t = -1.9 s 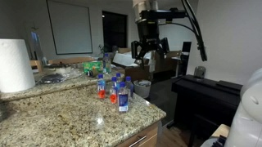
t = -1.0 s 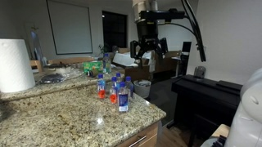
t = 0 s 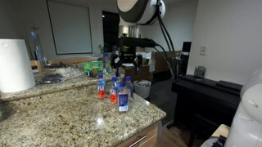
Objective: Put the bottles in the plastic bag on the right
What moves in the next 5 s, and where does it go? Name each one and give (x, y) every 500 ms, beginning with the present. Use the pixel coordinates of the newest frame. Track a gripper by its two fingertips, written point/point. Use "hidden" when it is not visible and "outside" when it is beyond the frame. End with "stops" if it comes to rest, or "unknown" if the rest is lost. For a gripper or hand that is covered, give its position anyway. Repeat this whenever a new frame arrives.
Fiji water bottle with blue cap: (123, 97) (123, 97) (123, 97) (123, 97) (122, 96) (135, 92) (150, 84) (154, 80) (149, 84) (145, 92) (142, 97)
gripper: (134, 75)/(118, 76) (131, 77)/(115, 77) (129, 82)/(114, 82) (128, 86)/(116, 86) (125, 86)/(119, 87) (133, 83)/(128, 84) (153, 72)/(147, 73) (159, 70)/(154, 70) (151, 77)/(147, 76) (148, 89)/(144, 88) (144, 93)/(141, 92)

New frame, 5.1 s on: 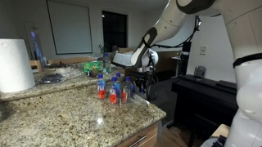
Fiji water bottle with blue cap: (128, 89) (128, 89) (128, 89) (128, 89) (128, 89) (128, 89) (128, 89) (128, 89) (127, 89) (129, 86) (140, 83)
gripper: (144, 93)/(141, 92) (146, 96)/(141, 94) (146, 84)/(137, 82) (135, 63)/(124, 59) (130, 66)/(116, 63) (136, 75)/(122, 74) (140, 78)/(126, 77) (136, 81)/(123, 79) (131, 83)/(123, 82) (130, 78)/(125, 77) (147, 72)/(142, 72)

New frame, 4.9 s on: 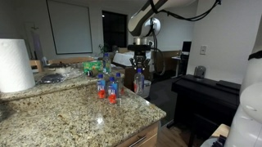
Fiji water bottle with blue cap: (139, 82) (142, 87) (145, 93) (147, 98) (147, 99) (146, 100) (147, 100) (147, 98) (145, 96) (145, 98) (147, 102)
gripper: (142, 73)/(137, 73) (155, 74)/(151, 74) (154, 83)/(150, 82) (149, 92)/(146, 91) (143, 92)/(140, 90) (145, 95)/(142, 94) (147, 96)/(145, 94) (148, 91)/(146, 89) (147, 89)/(146, 88) (147, 93)/(146, 92) (152, 99)/(151, 98)

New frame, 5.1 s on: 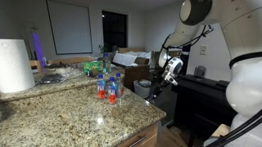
Fiji water bottle with blue cap: (148, 102) (147, 109) hidden hidden hidden hidden hidden hidden hidden hidden hidden
gripper: (152, 99)/(152, 98) (154, 99)/(153, 97) (151, 91)/(147, 88) (135, 68)/(129, 65) (123, 57)/(113, 54) (129, 63)/(118, 62) (129, 66)/(118, 64) (124, 70)/(113, 69) (125, 74)/(114, 73) (124, 77)/(116, 76) (123, 77)/(119, 77)

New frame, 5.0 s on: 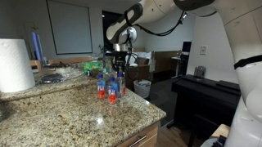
Fiji water bottle with blue cap: (120, 85) (129, 80) (146, 80) (148, 89) (147, 95) (145, 100) (145, 106) hidden hidden hidden hidden
gripper: (123, 77)/(119, 77) (132, 71)/(128, 71) (149, 71)/(146, 71) (153, 83)/(151, 82) (151, 89)/(149, 89) (149, 95)/(147, 95) (148, 95)/(146, 95) (141, 86)/(137, 84) (130, 66)/(122, 64) (117, 64)/(106, 63) (120, 73)/(107, 74)

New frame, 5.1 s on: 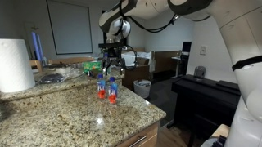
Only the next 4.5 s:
Fiji water bottle with blue cap: (113, 91) (113, 91) (115, 90) (115, 91) (115, 91) (116, 90) (120, 86) (138, 76) (149, 82) (146, 92)
gripper: (121, 75)/(107, 76) (120, 80)/(111, 81) (117, 82)/(113, 82) (119, 80)/(109, 80) (120, 79)/(108, 79) (117, 81)/(111, 81) (120, 78)/(116, 79) (139, 68)/(136, 67) (150, 75)/(148, 75) (147, 86)/(145, 85)

